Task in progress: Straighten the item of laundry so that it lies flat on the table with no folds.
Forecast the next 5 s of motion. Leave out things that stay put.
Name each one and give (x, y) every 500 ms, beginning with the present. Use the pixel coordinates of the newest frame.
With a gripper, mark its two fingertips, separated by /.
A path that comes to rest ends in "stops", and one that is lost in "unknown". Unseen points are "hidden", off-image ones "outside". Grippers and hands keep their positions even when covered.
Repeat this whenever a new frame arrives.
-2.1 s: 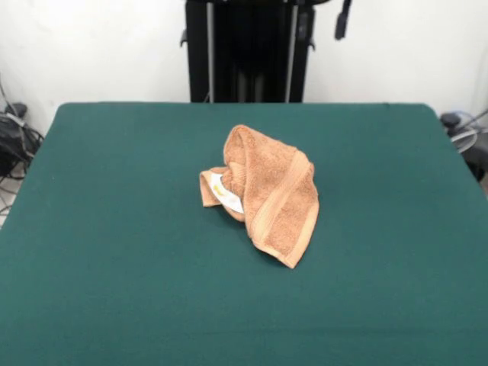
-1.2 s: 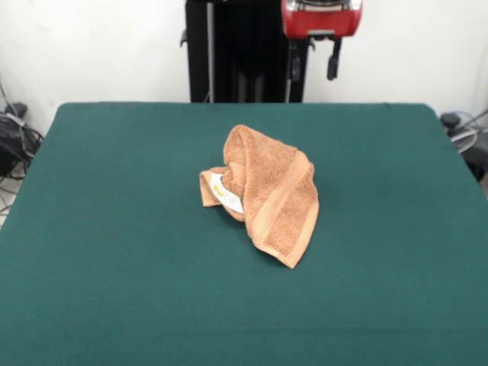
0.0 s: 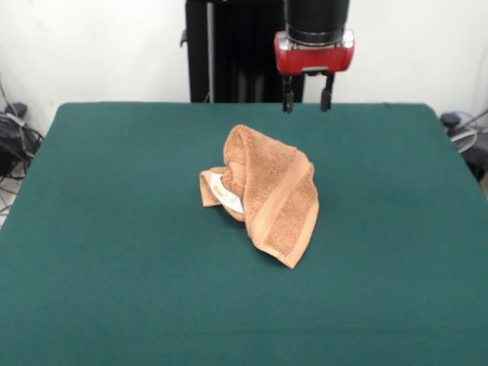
robot gripper: (288, 112)/(325, 111) (287, 120)/(324, 118) (287, 124)/(326, 123) (283, 127)/(323, 126) (278, 137)/(319, 136) (274, 161)/(314, 160) (271, 174)/(309, 173) (266, 185)/(303, 183) (259, 192)/(296, 191) (254, 193)/(291, 192) (254, 186)/(293, 185)

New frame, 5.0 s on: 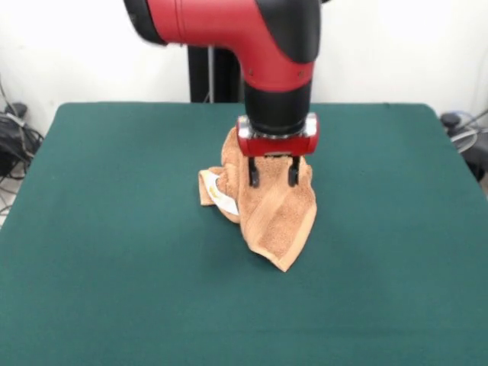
robot gripper: (254, 186)/(293, 185) (276, 164)/(319, 163) (283, 187)/(327, 185) (279, 215)/(320, 213) (283, 226)/(322, 224) (297, 231)/(335, 230) (303, 243)/(341, 242) (296, 248)/(334, 246) (296, 248)/(336, 245) (302, 239)/(345, 237) (304, 234)/(350, 232)

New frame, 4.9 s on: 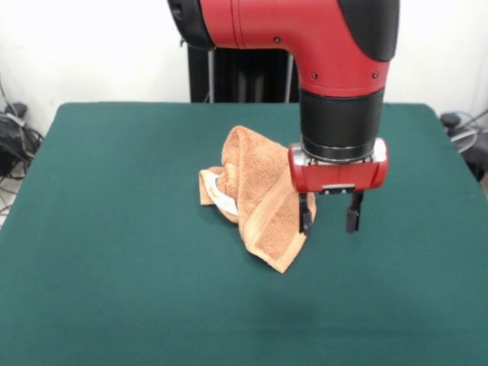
robot gripper: (306, 233)/(352, 232) (299, 236)/(344, 233) (296, 235)/(341, 234) (278, 233)/(324, 232) (270, 230)/(315, 231) (278, 235)/(321, 234) (278, 238)/(318, 237) (276, 240)/(317, 240) (283, 243)/(323, 242) (284, 250)/(323, 249) (284, 252)/(323, 252)

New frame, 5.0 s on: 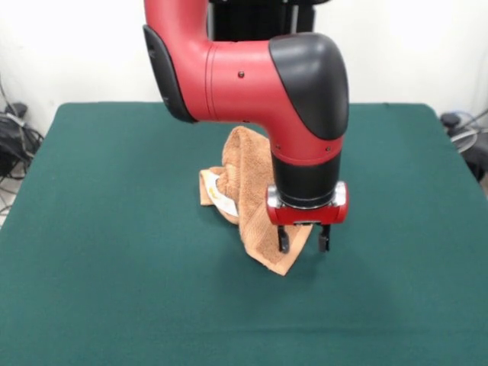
orange towel: (264, 197) (265, 200) (266, 204) (267, 207) (268, 209) (268, 208) (268, 200) (265, 190) (265, 201) stops
robot gripper: (284, 252)/(323, 252) (285, 258)/(325, 257) (286, 264)/(326, 263) (288, 268)/(321, 267) (288, 270)/(303, 270) (288, 271)/(300, 271) (289, 253)/(302, 254) (281, 228)/(294, 229) (284, 201)/(296, 202) (296, 174)/(309, 174) (294, 163)/(329, 165)

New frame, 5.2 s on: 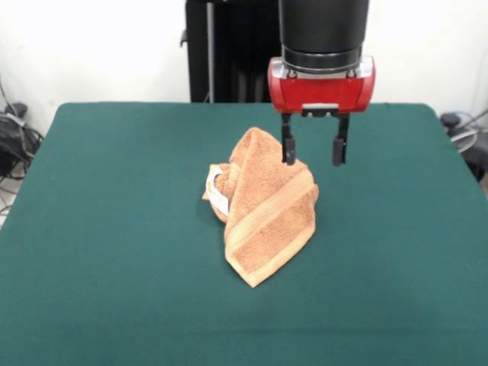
robot gripper: (289, 164)/(339, 165) (298, 173)/(346, 173) (297, 183)/(345, 183) (277, 192)/(323, 192) (258, 190)/(304, 191) (258, 193)/(302, 194) (255, 208)/(298, 210) (254, 225)/(294, 227) (257, 231)/(296, 232) (262, 240)/(301, 241) (271, 259)/(311, 259)

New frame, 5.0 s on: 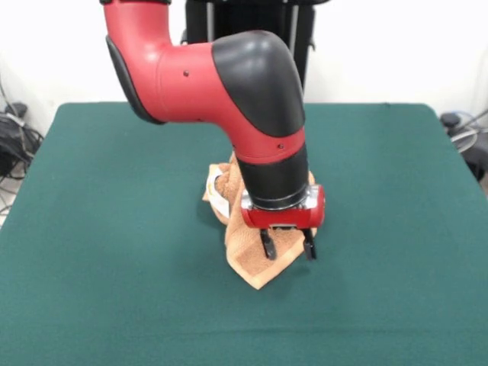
robot gripper: (271, 259)/(311, 259) (276, 262)/(317, 262) (280, 263)/(320, 263) (281, 264)/(322, 264) (281, 267)/(322, 267) (282, 268)/(318, 269) (283, 269)/(306, 270) (282, 269)/(295, 270) stops

